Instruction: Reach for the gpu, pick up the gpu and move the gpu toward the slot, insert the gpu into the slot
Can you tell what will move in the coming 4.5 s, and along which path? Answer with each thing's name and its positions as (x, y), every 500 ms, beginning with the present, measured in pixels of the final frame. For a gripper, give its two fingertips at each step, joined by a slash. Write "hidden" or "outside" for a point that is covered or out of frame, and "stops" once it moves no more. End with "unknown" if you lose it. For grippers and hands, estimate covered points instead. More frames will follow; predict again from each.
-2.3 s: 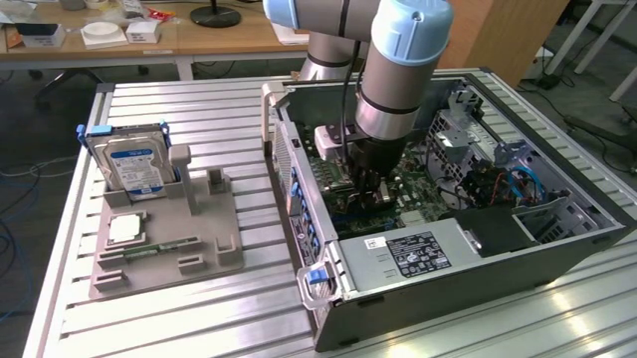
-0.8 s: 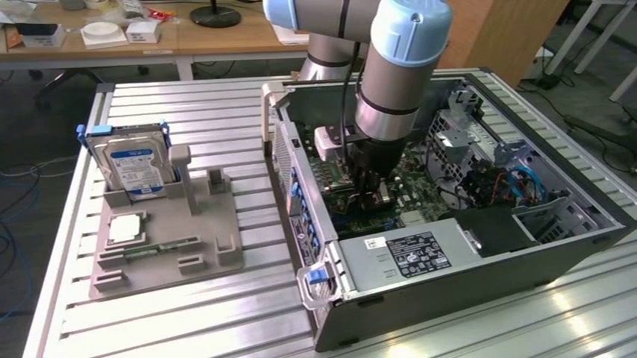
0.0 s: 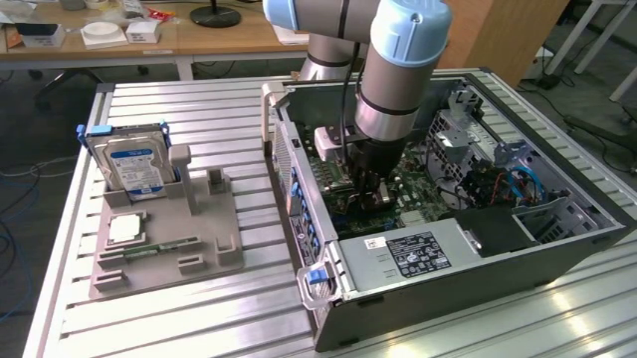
gripper: (357, 204)/(360, 212) (356, 204)/(360, 212) (356, 204)/(360, 212) (356, 202)/(360, 213) (357, 199)/(362, 210) (358, 194)/(363, 205) (360, 189)/(365, 201) (361, 185)/(366, 197) (362, 185)/(367, 196) (364, 190)/(364, 190)

